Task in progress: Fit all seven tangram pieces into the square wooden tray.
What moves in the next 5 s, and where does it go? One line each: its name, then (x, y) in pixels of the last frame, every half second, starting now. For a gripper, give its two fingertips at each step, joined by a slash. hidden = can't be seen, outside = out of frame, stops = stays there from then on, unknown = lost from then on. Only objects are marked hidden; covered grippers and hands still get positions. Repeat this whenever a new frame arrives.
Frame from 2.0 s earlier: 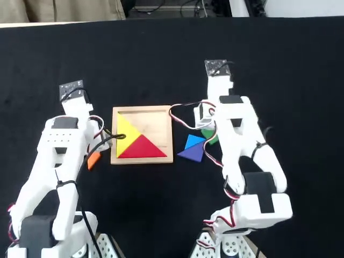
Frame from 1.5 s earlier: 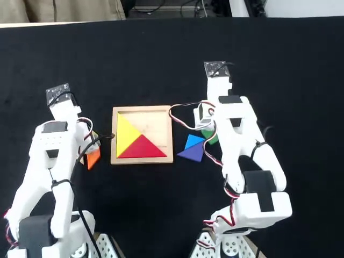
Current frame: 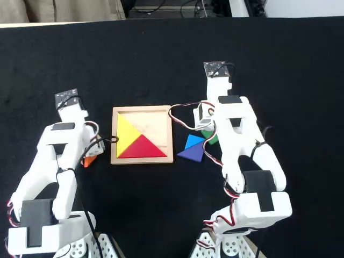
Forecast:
orange parallelogram: (91, 153) (106, 149) (102, 147) (106, 148) (106, 148) (106, 148) (103, 149) (102, 148) (105, 143) (108, 139) (138, 138)
square wooden tray: (142, 134) (147, 133) stops
large red triangle: (142, 149) (147, 148) stops
left gripper: (85, 153)/(102, 142) (101, 149)/(116, 140) (94, 146)/(108, 136) (96, 142)/(115, 130) (99, 143)/(116, 133) (97, 145)/(113, 136) (96, 146)/(111, 142) (96, 145)/(110, 143) (99, 141)/(113, 138) (102, 137)/(116, 134) (131, 136)/(145, 132)
right gripper: (219, 128)/(206, 127) (219, 128)/(206, 127) (219, 128)/(206, 127) (219, 128)/(206, 127) (219, 128)/(206, 127) (219, 128)/(206, 127) (219, 128)/(206, 127) (219, 128)/(206, 127) (219, 128)/(206, 127) (219, 128)/(206, 127) (226, 125)/(214, 123)

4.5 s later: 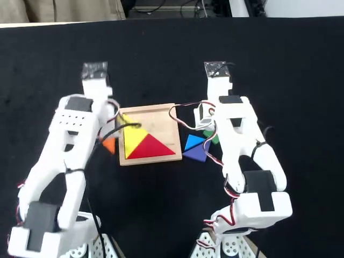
orange parallelogram: (108, 139) (138, 138) (168, 137) stops
left gripper: (102, 137)/(116, 134) (131, 136)/(145, 132) (161, 135)/(174, 130) (160, 135)/(176, 126) (161, 135)/(178, 127) (161, 131)/(177, 124) (165, 130)/(180, 123) (172, 135)/(187, 128) (162, 132)/(177, 124) (159, 133)/(174, 125) (147, 132)/(163, 124)
right gripper: (219, 128)/(206, 127) (226, 125)/(214, 123) (233, 121)/(221, 119) stops

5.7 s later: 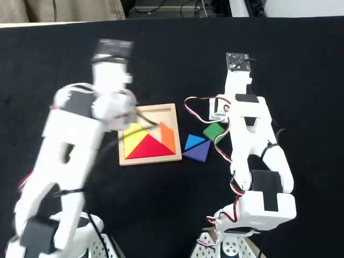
left gripper: (114, 123)/(133, 115) (88, 138)/(105, 127) (61, 153)/(76, 139) (60, 151)/(77, 138) (59, 145)/(78, 137) (62, 156)/(93, 145) (61, 156)/(90, 144) (65, 156)/(86, 144) (73, 157)/(93, 145) (73, 159)/(93, 144) (74, 162)/(91, 140)
right gripper: (233, 121)/(221, 119) (233, 124)/(221, 122) (233, 127)/(221, 125) (219, 130)/(207, 131) (215, 132)/(203, 134) stops

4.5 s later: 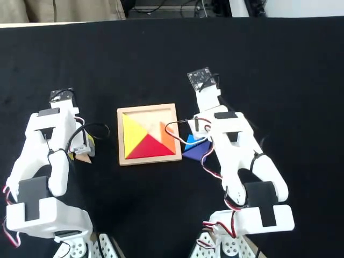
small tan triangle: (83, 154) (83, 154) (83, 154) (84, 153) (85, 152) (85, 152) (85, 151) (83, 148) (134, 136) (156, 130) (154, 129)
left gripper: (73, 159)/(93, 144) (74, 162)/(91, 140) (75, 163)/(90, 139) (75, 164)/(90, 139) (74, 164)/(91, 138) (74, 160)/(92, 135) (76, 158)/(88, 133) (74, 154)/(85, 130) (127, 140)/(137, 120) (150, 134)/(159, 116) (148, 134)/(158, 115)
right gripper: (215, 132)/(203, 134) (215, 132)/(203, 134) (215, 132)/(203, 134) (215, 132)/(203, 134) (215, 132)/(203, 134) (215, 132)/(203, 134) (215, 132)/(203, 134) (215, 132)/(203, 134) (220, 131)/(208, 133) stops

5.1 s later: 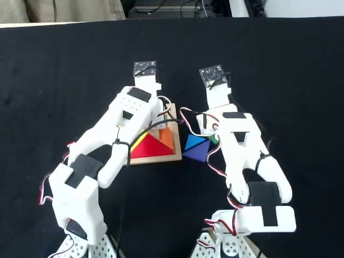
small tan triangle: (154, 128) (154, 130) (154, 131) (155, 131) (155, 132) (155, 133) (156, 134) (155, 135) stops
left gripper: (147, 133)/(157, 114) (147, 133)/(161, 111) (144, 129)/(157, 108) (140, 126)/(153, 105) (140, 124)/(153, 104) (143, 124)/(157, 106) (146, 125)/(160, 107) (128, 129)/(141, 113) (110, 133)/(121, 120) (95, 136)/(105, 125) (95, 136)/(105, 125)
right gripper: (223, 131)/(210, 132) (223, 131)/(210, 132) (223, 131)/(210, 132) (223, 131)/(210, 132) (223, 131)/(211, 132) (225, 131)/(212, 132) (226, 131)/(214, 132) (211, 129)/(199, 131) (195, 128)/(184, 131) (182, 127)/(171, 131) (181, 129)/(170, 133)

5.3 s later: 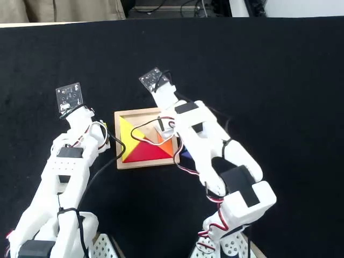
green square: hidden hidden hidden hidden (214, 133) hidden hidden hidden hidden hidden (146, 126)
left gripper: (95, 136)/(105, 125) (95, 136)/(105, 125) (95, 136)/(106, 125) (95, 136)/(106, 125) (96, 136)/(106, 125) (94, 135)/(104, 125) (93, 135)/(102, 124) (93, 135)/(102, 124) (100, 134)/(109, 124) (116, 133)/(126, 123) (132, 132)/(143, 123)
right gripper: (181, 130)/(170, 134) (210, 127)/(198, 131) (214, 127)/(201, 133) (218, 127)/(204, 136) (222, 127)/(207, 138) (201, 118)/(186, 130) (180, 110)/(166, 121) (162, 115)/(147, 128) (163, 117)/(148, 130) (192, 113)/(177, 125) (222, 110)/(207, 120)

